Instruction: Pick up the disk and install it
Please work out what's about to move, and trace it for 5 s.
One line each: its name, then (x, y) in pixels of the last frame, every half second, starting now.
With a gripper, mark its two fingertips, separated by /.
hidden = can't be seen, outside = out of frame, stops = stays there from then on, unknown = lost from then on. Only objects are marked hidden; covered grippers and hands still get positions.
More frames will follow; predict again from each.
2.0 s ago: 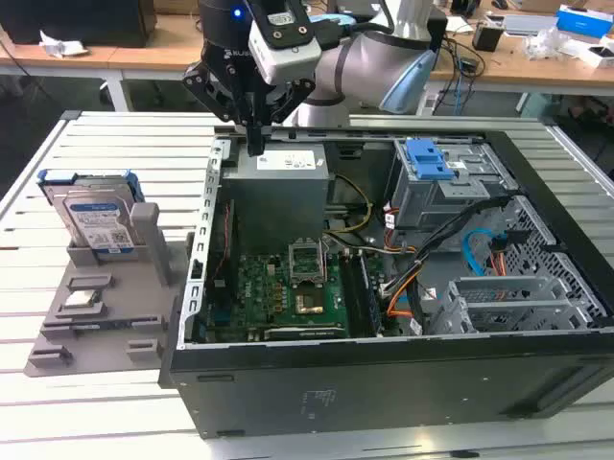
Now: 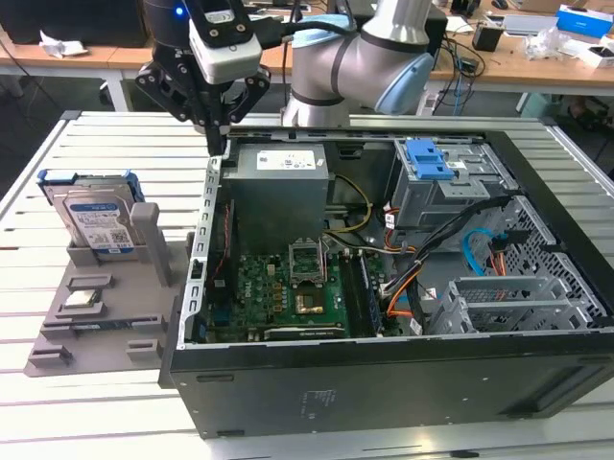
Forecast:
black robot gripper: (213, 155)/(221, 154) (204, 155)/(211, 154) (197, 155)/(204, 154) (192, 155)/(200, 154) (177, 155)/(185, 154) (168, 155)/(175, 154) (162, 155)/(170, 154) (148, 155)/(156, 154) (139, 155)/(147, 154) (132, 155)/(140, 154) (125, 155)/(133, 154)

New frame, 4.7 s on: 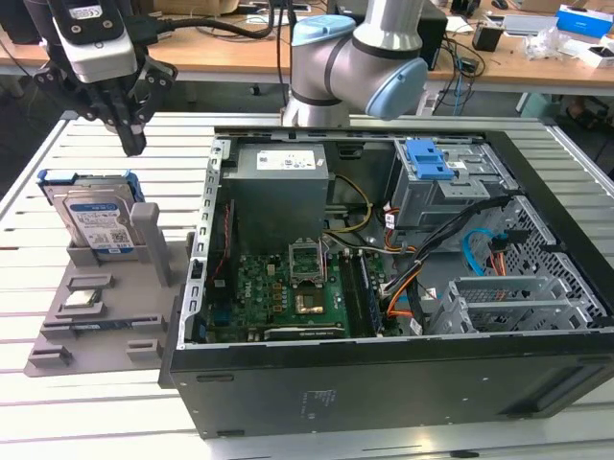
black robot gripper: (130, 155)/(138, 154) (121, 155)/(129, 154) (114, 155)/(122, 154) (109, 155)/(117, 154) (105, 155)/(112, 154) (100, 155)/(107, 154) (95, 155)/(103, 154) (86, 155)/(94, 154) (77, 155)/(85, 154) (70, 155)/(78, 154) (61, 155)/(69, 154)

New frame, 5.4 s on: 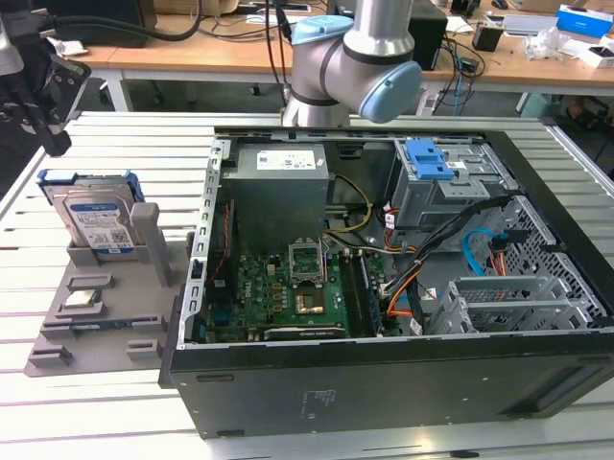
black robot gripper: (54, 155)/(61, 154) (46, 155)/(53, 154) (38, 155)/(46, 154) (30, 155)/(38, 155) (22, 156)/(30, 155) (13, 156)/(21, 155) stops

